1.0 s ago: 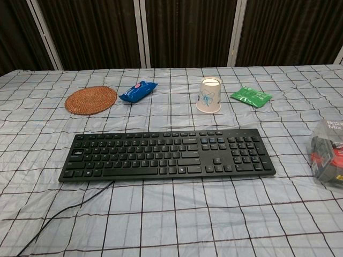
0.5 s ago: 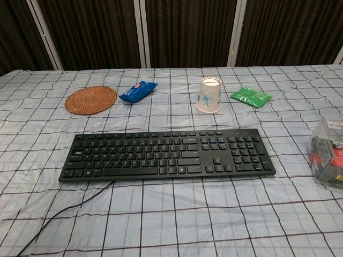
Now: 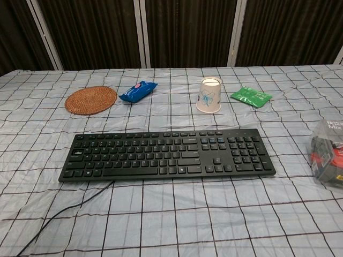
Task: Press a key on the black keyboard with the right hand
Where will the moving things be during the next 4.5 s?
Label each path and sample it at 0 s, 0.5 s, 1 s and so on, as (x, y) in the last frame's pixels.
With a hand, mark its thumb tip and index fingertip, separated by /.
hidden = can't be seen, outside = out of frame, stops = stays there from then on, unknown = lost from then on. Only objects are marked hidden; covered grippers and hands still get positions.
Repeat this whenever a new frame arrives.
right robot hand: outside (342, 153)/(326, 98) (277, 183)/(251, 145) (257, 178)/(239, 144) (261, 181)/(245, 152) (256, 178)/(244, 150) (255, 181)/(243, 154) (251, 175)/(239, 146) (262, 141)/(241, 102) (342, 107)/(299, 58)

